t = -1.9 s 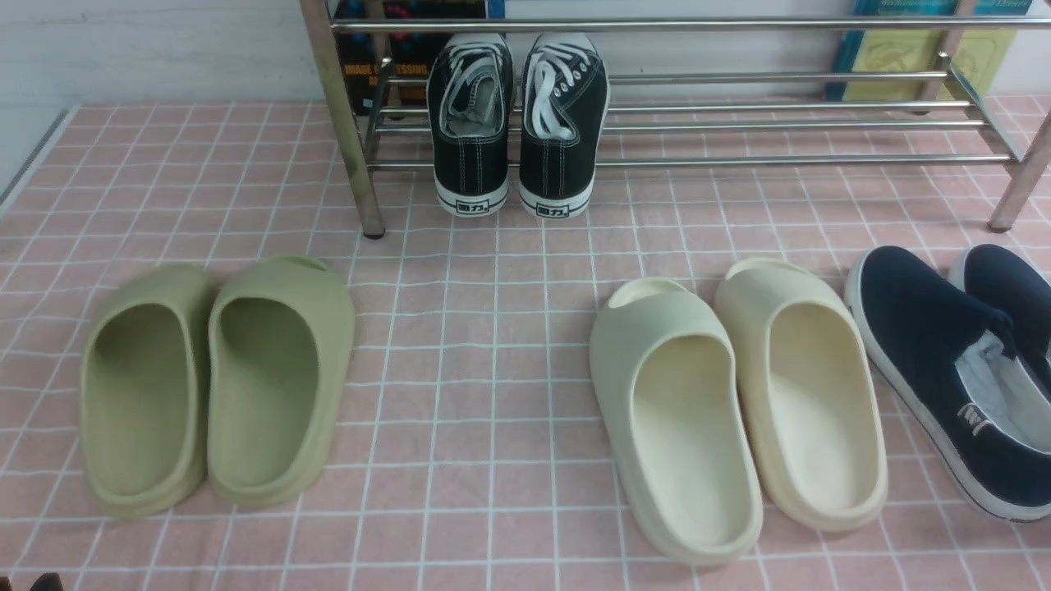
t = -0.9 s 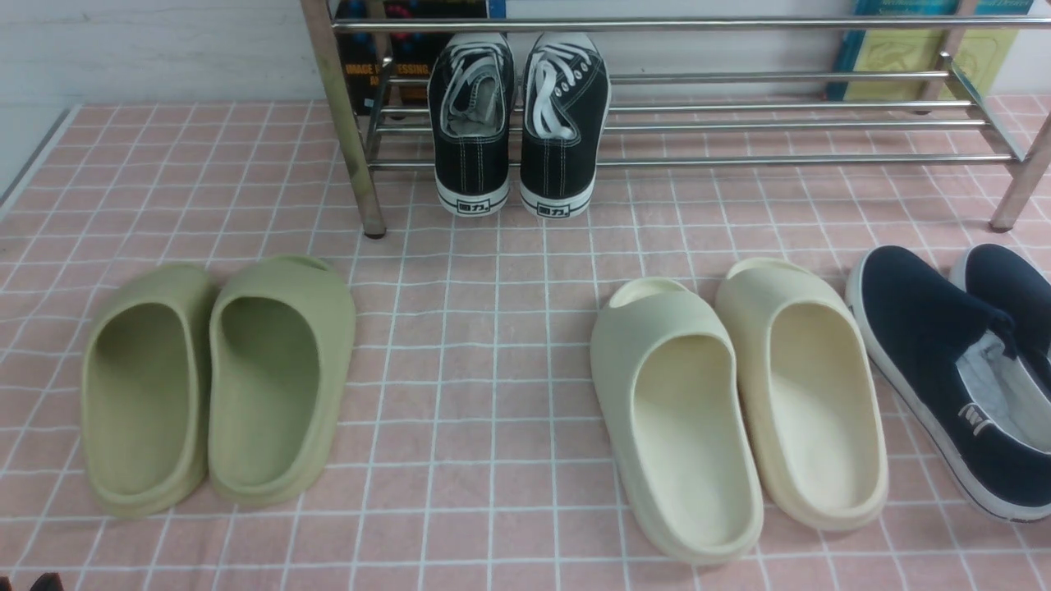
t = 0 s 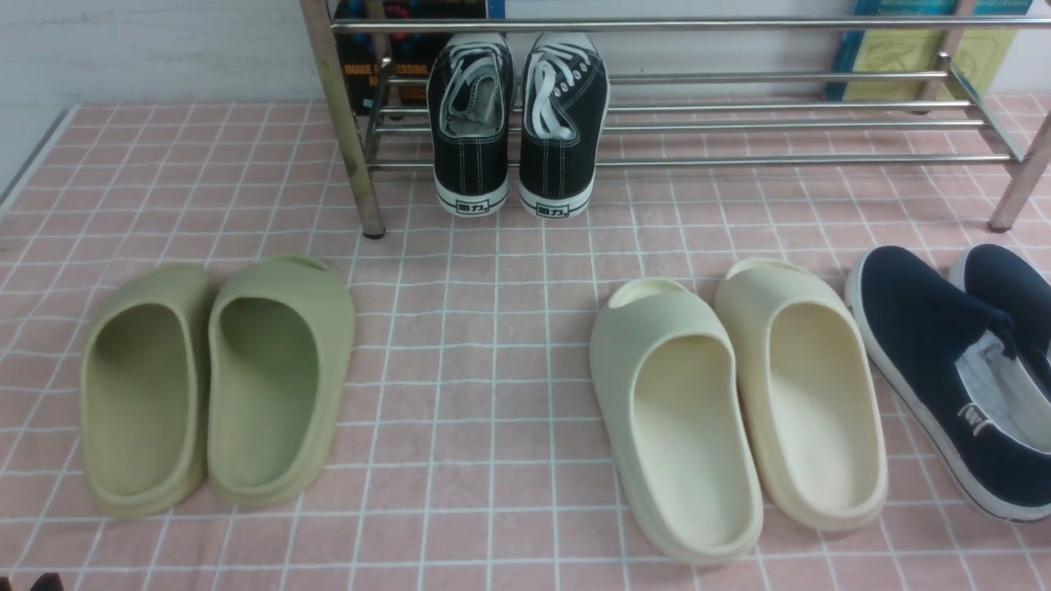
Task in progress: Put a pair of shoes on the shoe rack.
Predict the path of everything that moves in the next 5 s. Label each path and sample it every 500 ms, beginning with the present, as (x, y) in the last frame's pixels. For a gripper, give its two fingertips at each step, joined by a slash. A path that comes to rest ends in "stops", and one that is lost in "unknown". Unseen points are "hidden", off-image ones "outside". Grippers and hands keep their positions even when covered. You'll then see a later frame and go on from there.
navy canvas shoe: (957, 381) (957, 381) (957, 381) (957, 381) (954, 319) (927, 220) (846, 139) (811, 117) (792, 115) stops
robot's right gripper: outside outside outside (964, 422)/(1024, 407) (965, 427)/(970, 426) (919, 247)/(924, 246) (828, 170)/(832, 168) (791, 151)/(795, 150) (782, 136)/(823, 126) (903, 213)/(962, 202) (1040, 411)/outside

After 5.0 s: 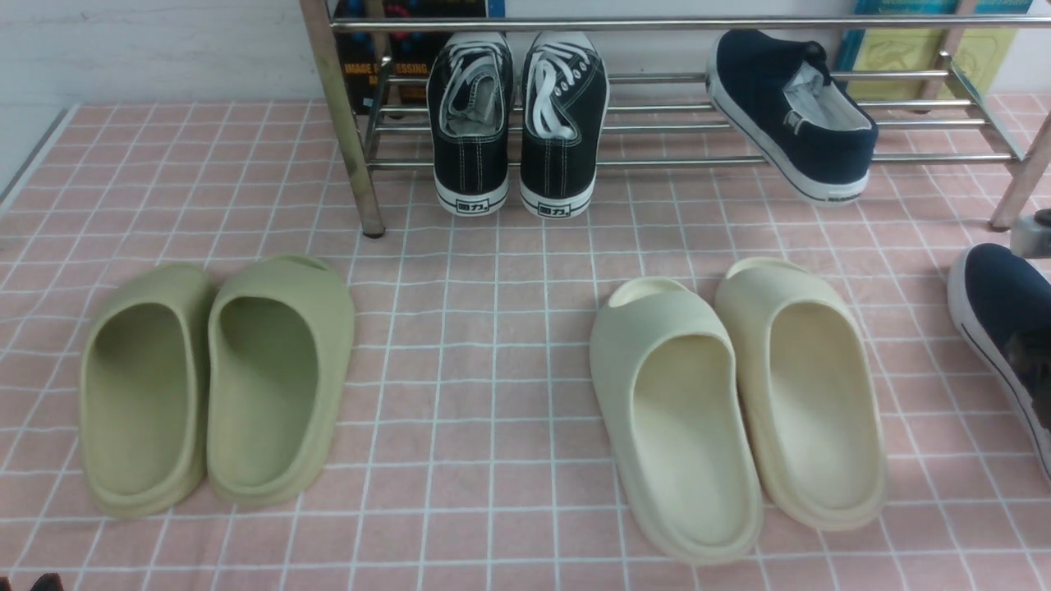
navy canvas shoe: (1040, 368) (1028, 302) (1017, 236) (956, 155) (925, 119) (910, 113) (907, 112) (908, 112) (905, 112) (864, 112) (867, 113)
robot's right gripper: (1040, 411)/outside (1049, 419)/outside (1031, 278)/(1035, 278) (943, 184)/(946, 183) (913, 150)/(916, 149) (892, 145)/(897, 143) (894, 117)/(941, 105) (994, 189)/(1001, 187) (936, 202)/(937, 202) (908, 176)/(909, 176) (998, 139)/(1000, 139)

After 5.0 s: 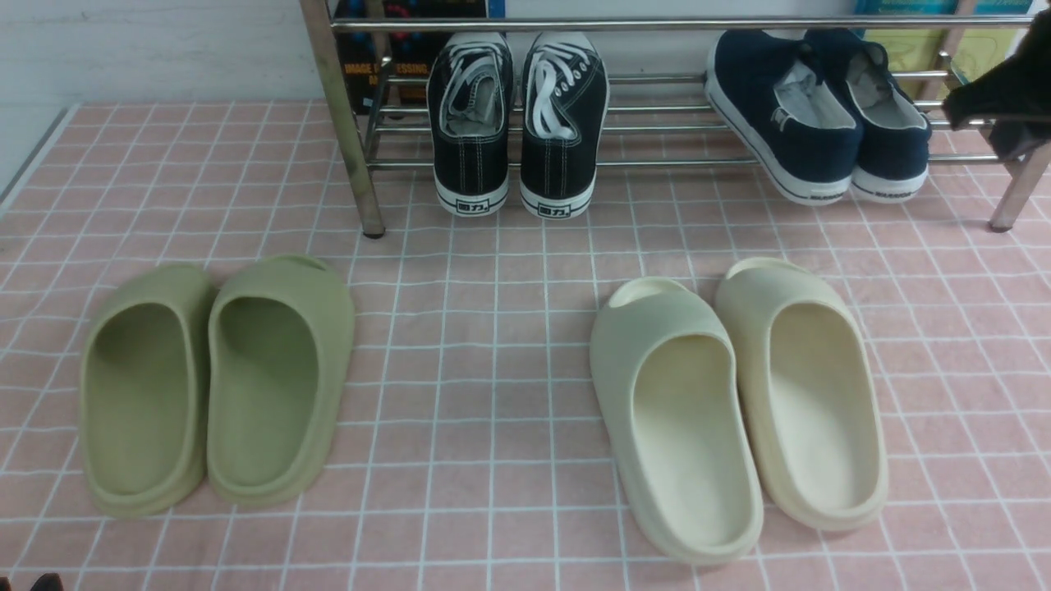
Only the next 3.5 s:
robot's right gripper: (998, 139)/(1000, 139) outside outside outside outside outside stops

